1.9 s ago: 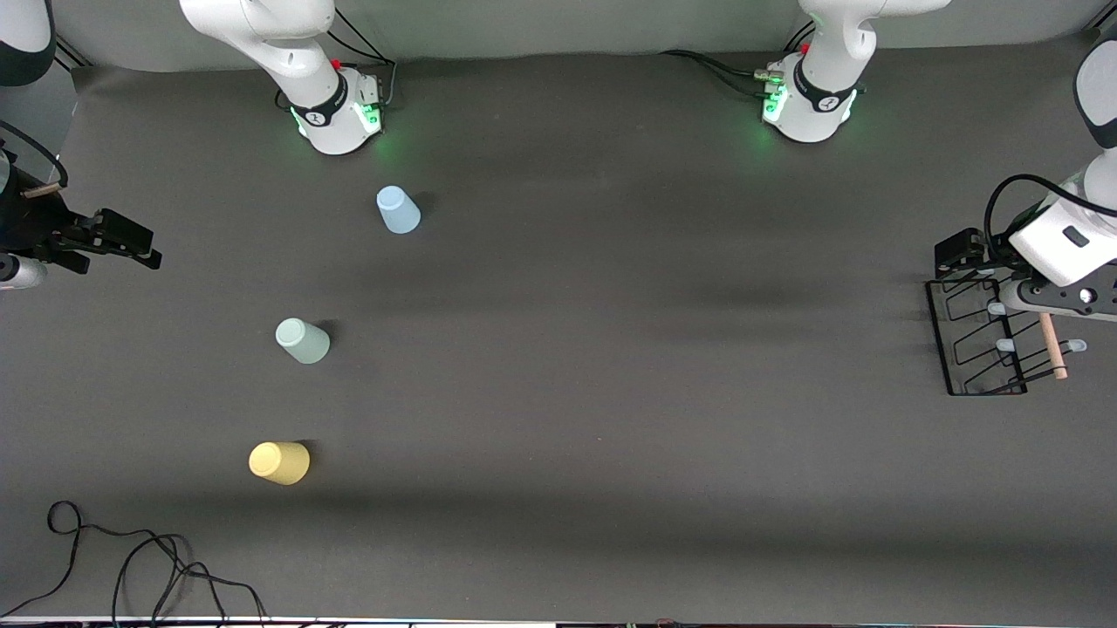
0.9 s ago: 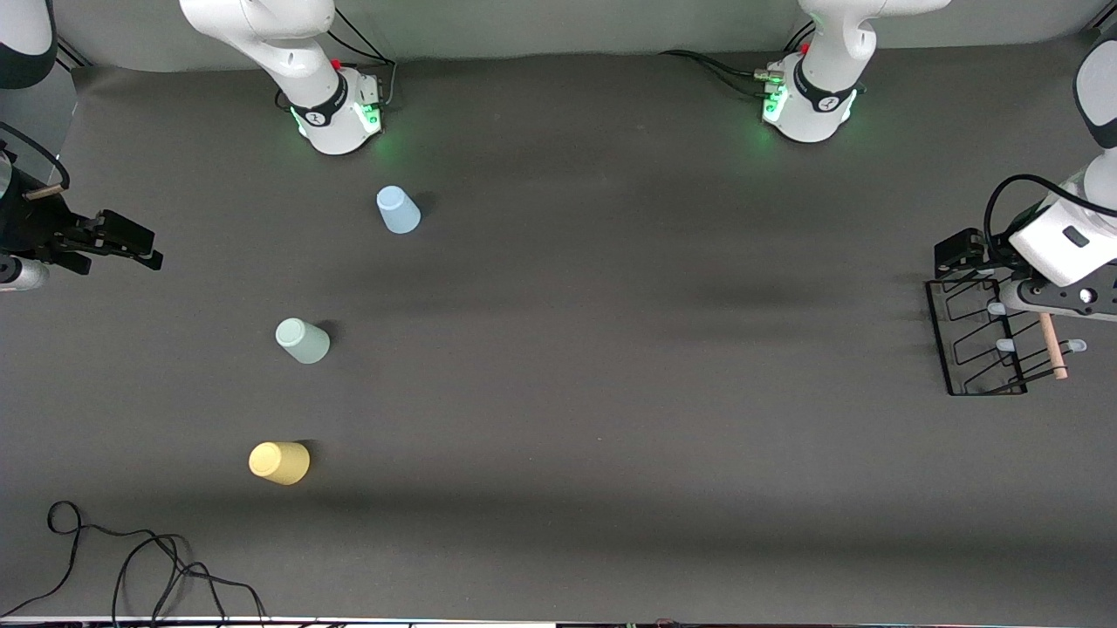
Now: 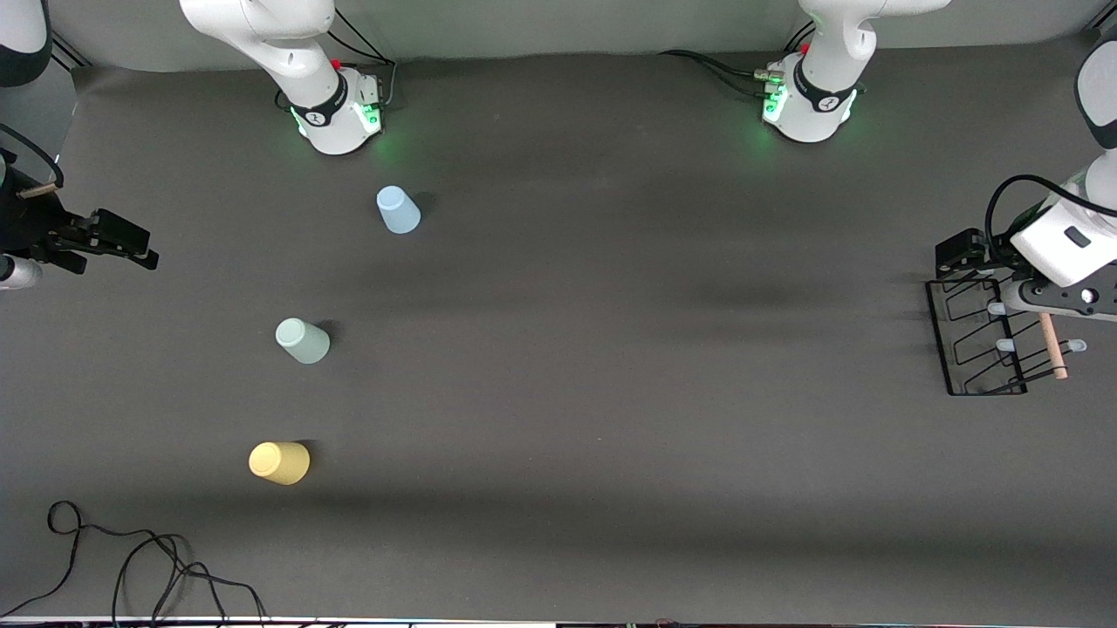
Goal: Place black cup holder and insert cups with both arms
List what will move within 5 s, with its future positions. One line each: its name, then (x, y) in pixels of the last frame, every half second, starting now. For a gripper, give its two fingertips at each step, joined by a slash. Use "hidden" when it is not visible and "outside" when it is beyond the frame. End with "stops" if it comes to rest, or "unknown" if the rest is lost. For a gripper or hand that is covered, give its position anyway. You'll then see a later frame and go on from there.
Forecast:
robot's left gripper: (942, 273)/(1012, 281) (942, 273)/(1012, 281) (942, 273)/(1012, 281) (942, 273)/(1012, 281) (942, 273)/(1012, 281) (946, 273)/(1016, 280) (972, 273)/(1042, 278) (1053, 279)/outside (1040, 308)/(1099, 320) (1009, 314)/(1057, 324) (1030, 318)/(1041, 320)

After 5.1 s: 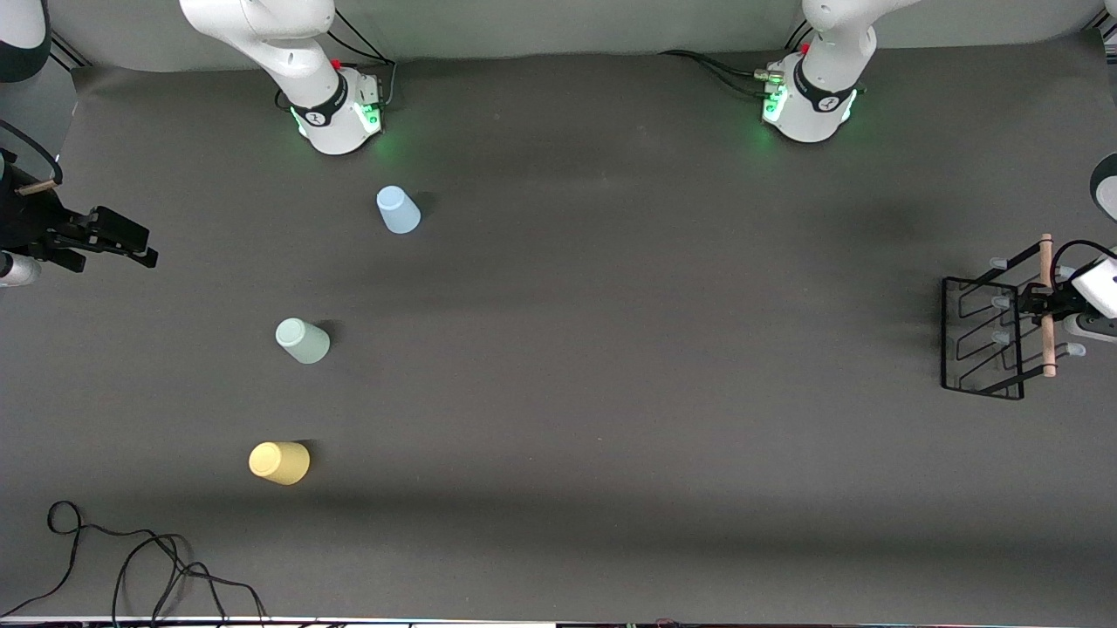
black wire cup holder with wooden handle: (1007, 323) (1025, 319) (989, 327) (808, 336) (714, 323) (620, 310) (552, 300) stops
pale green cup: (302, 340) (302, 340) (302, 340) (302, 340) (302, 340) (302, 340) (302, 340) (302, 340) (302, 340) (287, 348) (250, 295)
robot's left gripper: (1031, 318)/(1038, 319) (1054, 313)/(1060, 314) (1025, 323)/(1031, 325) (799, 320)/(805, 320) (620, 291)/(626, 291) (547, 286)/(552, 286) (537, 292)/(576, 295) (691, 256)/(758, 261) (922, 247)/(1001, 257) (957, 288)/(1030, 297) (942, 275)/(1013, 284)
robot's right gripper: (86, 266)/(152, 262) (87, 266)/(153, 262) (88, 266)/(154, 263) (91, 267)/(157, 264) (140, 250)/(203, 243) (149, 252)/(206, 249) (212, 306)/(261, 304) (258, 328)/(302, 326) (275, 332)/(313, 330) (268, 339)/(299, 338) (222, 278)/(259, 278)

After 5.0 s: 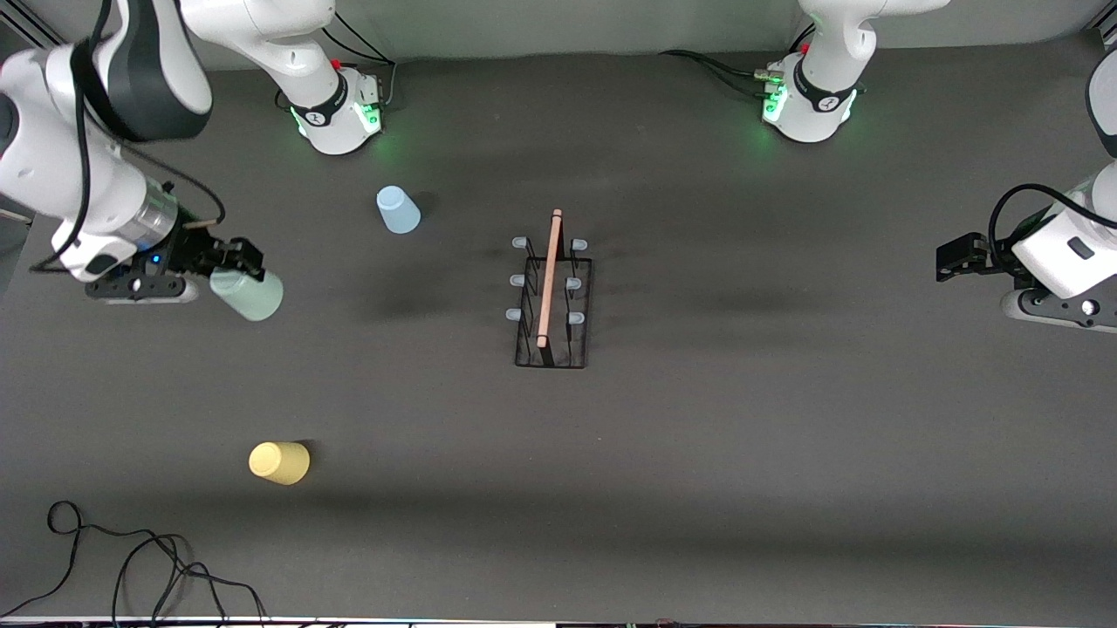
pale green cup: (248, 291) (387, 241) (487, 216) (519, 224) (522, 239) (525, 253) stops
robot's right gripper: (224, 275)/(262, 275) (360, 222)/(395, 235) (490, 188)/(511, 216) (508, 201)/(527, 230) (517, 215)/(535, 242) (518, 230)/(537, 258) (497, 211)/(523, 254) (384, 242)/(430, 278) (212, 356)/(272, 360) (193, 427)/(249, 420) (237, 454)/(287, 448)

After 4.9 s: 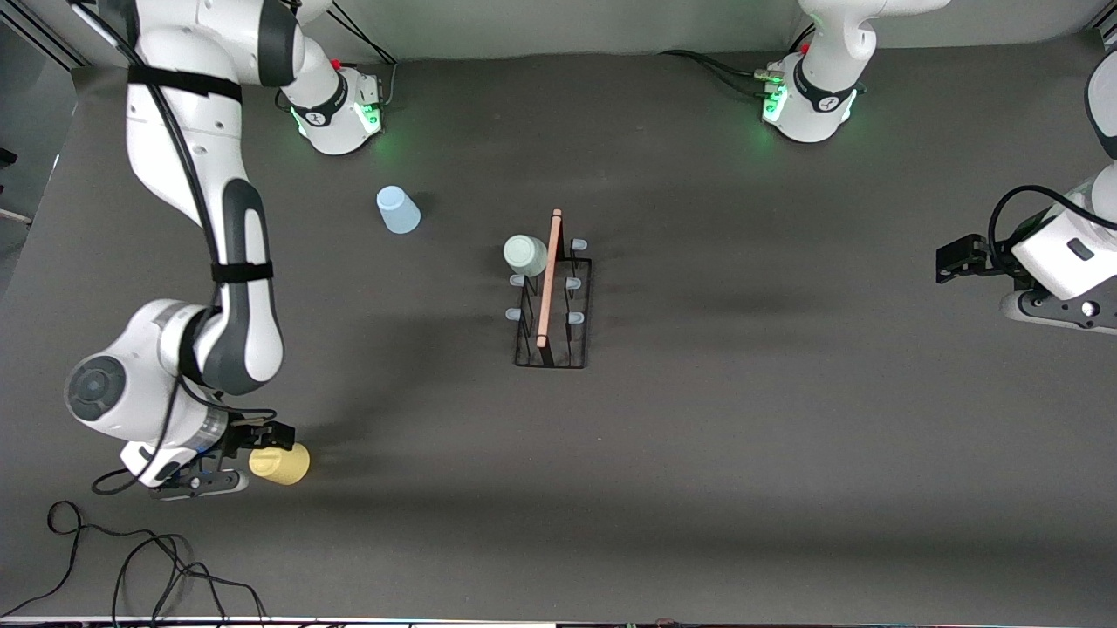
yellow cup: (279, 462) (275, 464) (261, 464) (256, 400) (315, 354) (401, 337) (488, 320) (515, 326) stops
robot's right gripper: (235, 451)/(286, 445) (245, 456)/(290, 450) (254, 467)/(287, 460) (220, 387)/(260, 389) (344, 295)/(376, 319) (474, 268)/(498, 297) (492, 293)/(513, 320) (509, 305)/(529, 330) (502, 293)/(531, 332) (464, 230)/(506, 271) (284, 242)/(342, 267)

